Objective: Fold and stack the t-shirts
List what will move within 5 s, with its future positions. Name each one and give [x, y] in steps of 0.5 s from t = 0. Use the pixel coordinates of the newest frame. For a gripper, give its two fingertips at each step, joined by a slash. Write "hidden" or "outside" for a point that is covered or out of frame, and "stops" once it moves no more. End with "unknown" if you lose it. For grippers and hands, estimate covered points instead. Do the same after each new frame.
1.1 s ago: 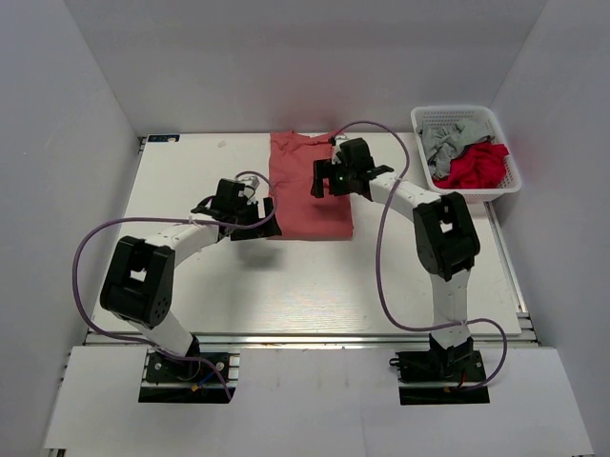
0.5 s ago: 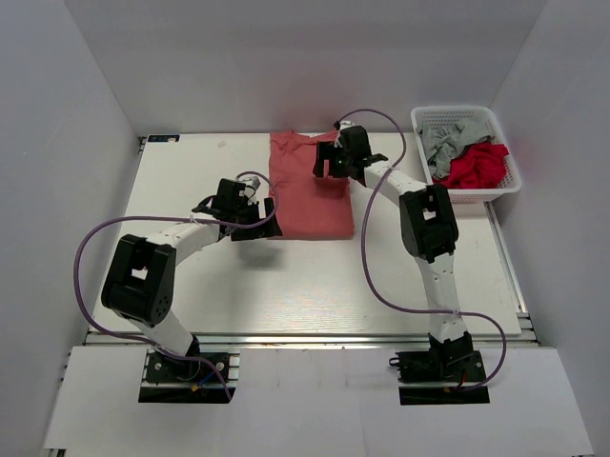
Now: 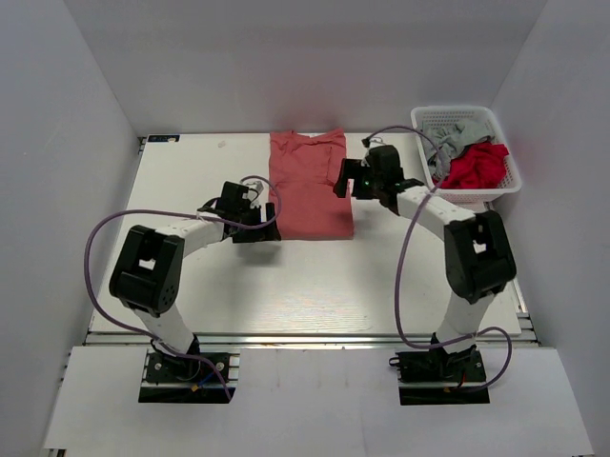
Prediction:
salmon-red t-shirt: [309, 187] [309, 187] [309, 188] [309, 198] [310, 218] [308, 231] [305, 226] [302, 217] stops
robot's left gripper: [256, 240]/[280, 238] [264, 232]/[277, 232] [274, 232]/[274, 232] [275, 242]/[275, 242] [272, 243]/[272, 243] [264, 238]/[264, 238] [258, 206]/[258, 206] [255, 191]/[255, 191] [240, 189]/[265, 180] [257, 174]/[281, 173] [272, 194]/[290, 193]
robot's right gripper: [335, 189]/[359, 190] [339, 222]/[363, 223] [346, 233]/[347, 233] [350, 235]/[350, 235] [364, 236]/[364, 236] [356, 218]/[356, 218] [347, 193]/[347, 193] [341, 179]/[341, 179] [328, 179]/[344, 183] [328, 162]/[346, 162] [314, 189]/[329, 194]

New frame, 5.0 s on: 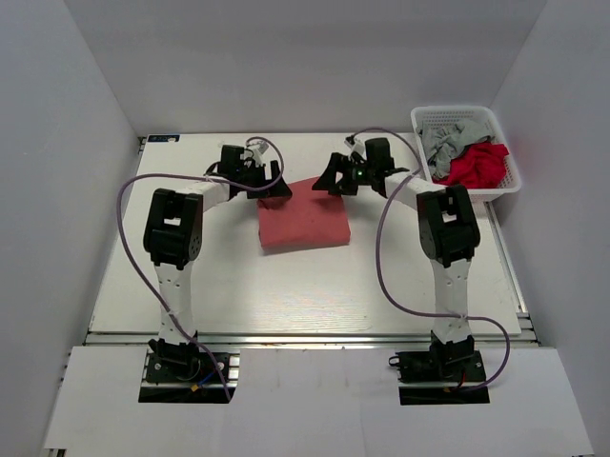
salmon-red t-shirt: [302, 214] [304, 212] [304, 210] [304, 210] [299, 205] [246, 180] [208, 163] [195, 162] [184, 161] stops
robot's left gripper: [272, 195]/[291, 194] [269, 185]/[289, 185] [252, 167]/[277, 167] [256, 219]/[276, 216] [268, 214]/[273, 214] [209, 175]/[214, 176] [169, 153]/[174, 154] [155, 153]/[160, 155] [131, 144]/[157, 152] [157, 118]/[189, 117] [257, 210]/[285, 216]
robot's right gripper: [313, 187]/[328, 191] [316, 189]/[331, 194] [334, 174]/[353, 174] [346, 201]/[367, 201] [350, 203]/[373, 204] [350, 208]/[372, 209] [342, 208]/[363, 208] [345, 205]/[366, 205] [347, 202]/[369, 202] [350, 209]/[372, 209] [367, 235]/[390, 235]

